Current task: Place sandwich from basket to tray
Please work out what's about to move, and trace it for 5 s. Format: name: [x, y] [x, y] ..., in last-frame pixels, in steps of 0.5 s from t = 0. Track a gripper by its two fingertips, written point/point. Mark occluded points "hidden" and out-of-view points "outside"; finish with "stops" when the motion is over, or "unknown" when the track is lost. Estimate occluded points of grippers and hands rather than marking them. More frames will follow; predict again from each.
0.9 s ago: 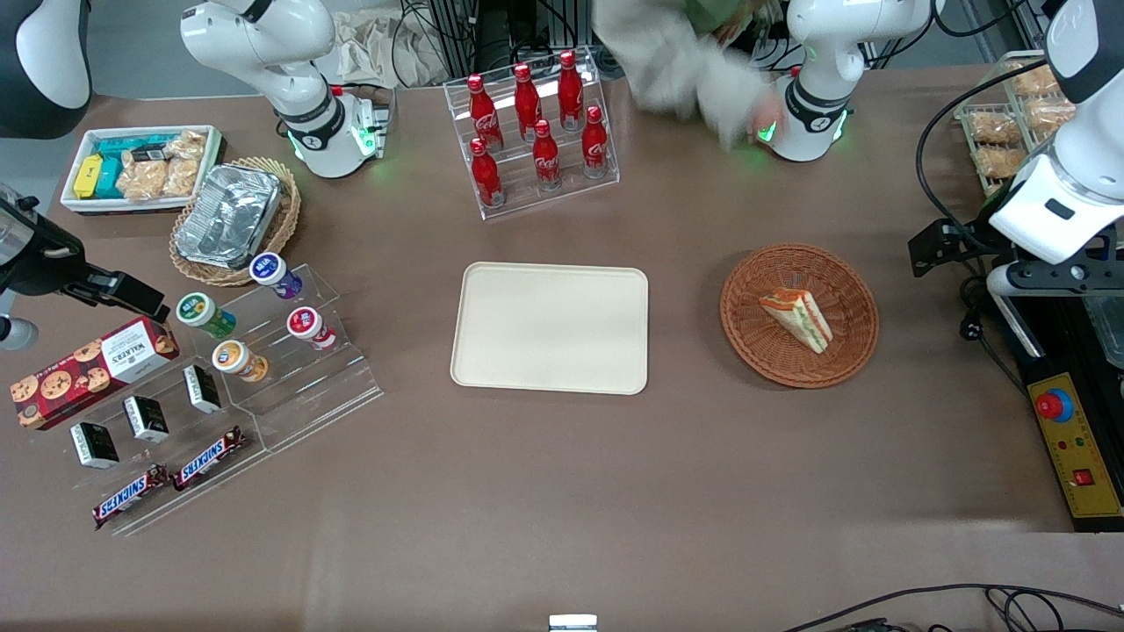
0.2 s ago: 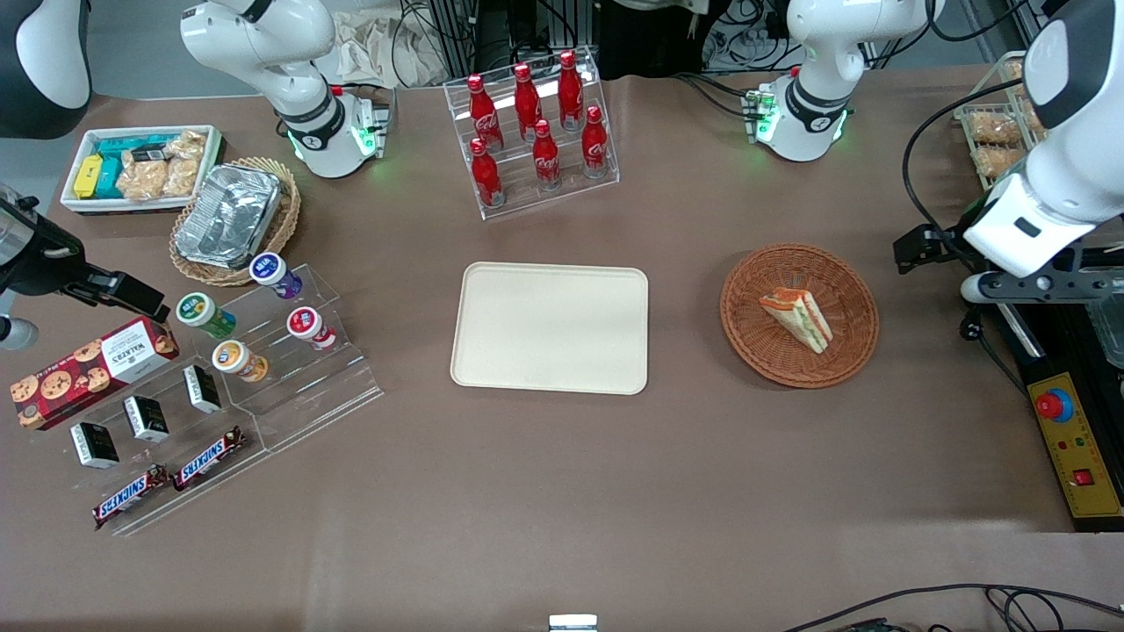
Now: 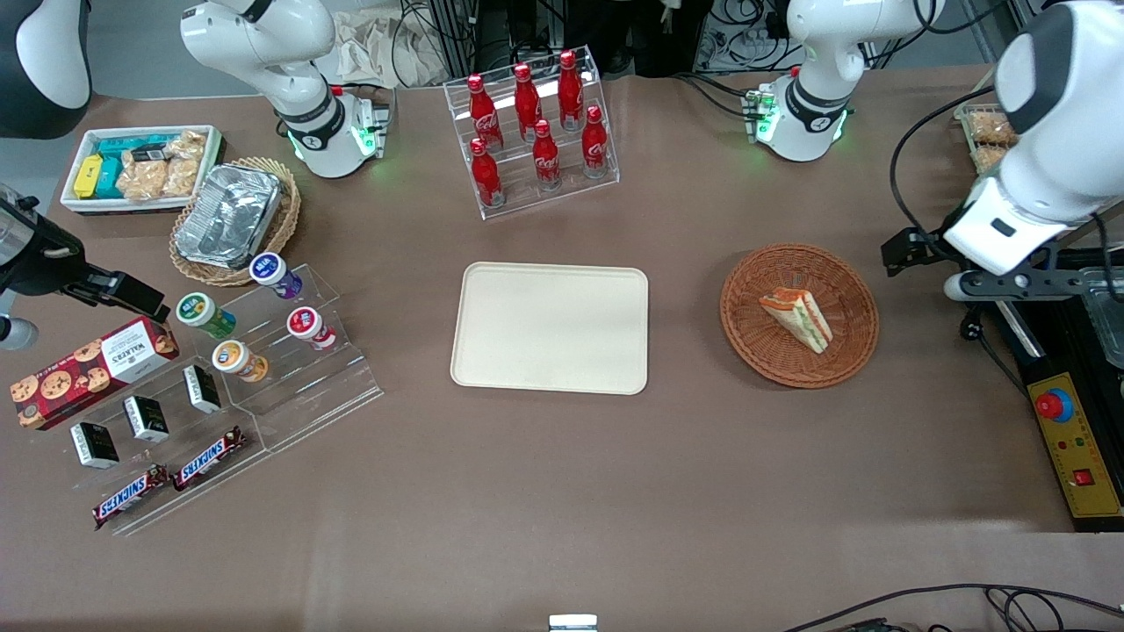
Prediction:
wrapped triangular sandwich: [799, 318] [799, 318] [799, 318] [799, 318] [799, 318] [799, 318] [806, 321] [833, 308] [861, 290] [828, 288] [756, 292]
gripper: [891, 270]/[957, 269] [855, 275]/[910, 265] [821, 293]/[866, 272] [806, 308]/[845, 281] [792, 327]/[826, 300] [781, 324]/[809, 302] [792, 324]/[804, 315] [829, 303]/[837, 297] [856, 285]/[865, 278] [819, 278]/[829, 272] [739, 275]/[750, 272]

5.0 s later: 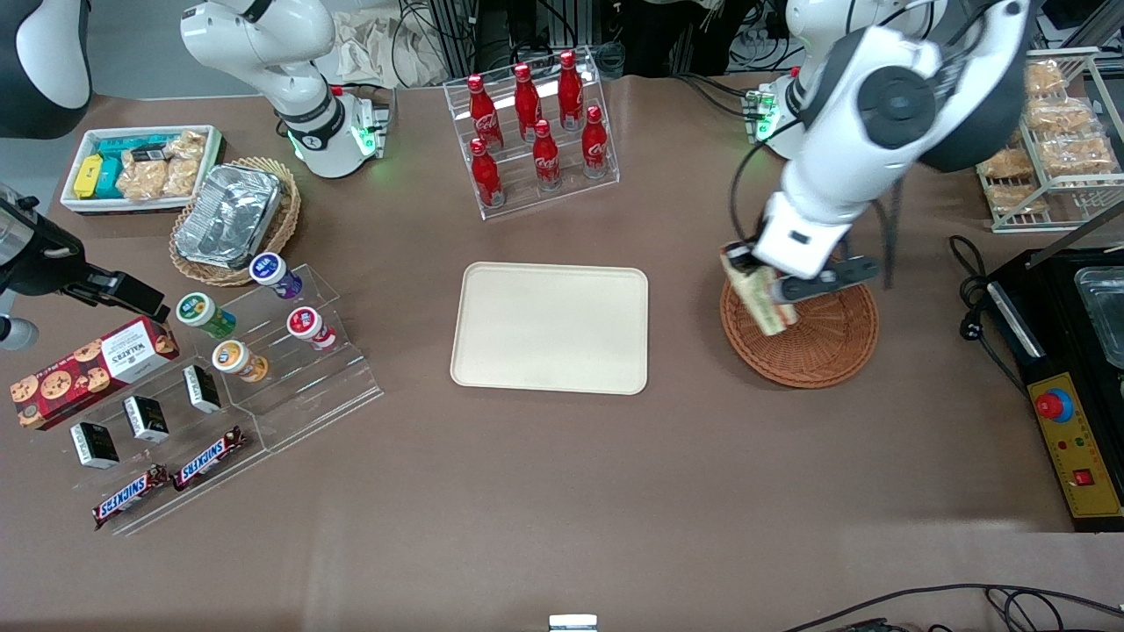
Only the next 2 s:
wrapped triangular sandwich: [759, 291] [686, 313] [637, 331] [625, 343] [627, 348]
gripper: [743, 274]/[754, 271] [651, 289]/[662, 289] [626, 305]/[636, 307] [617, 316]/[626, 318] [616, 318]/[647, 325]

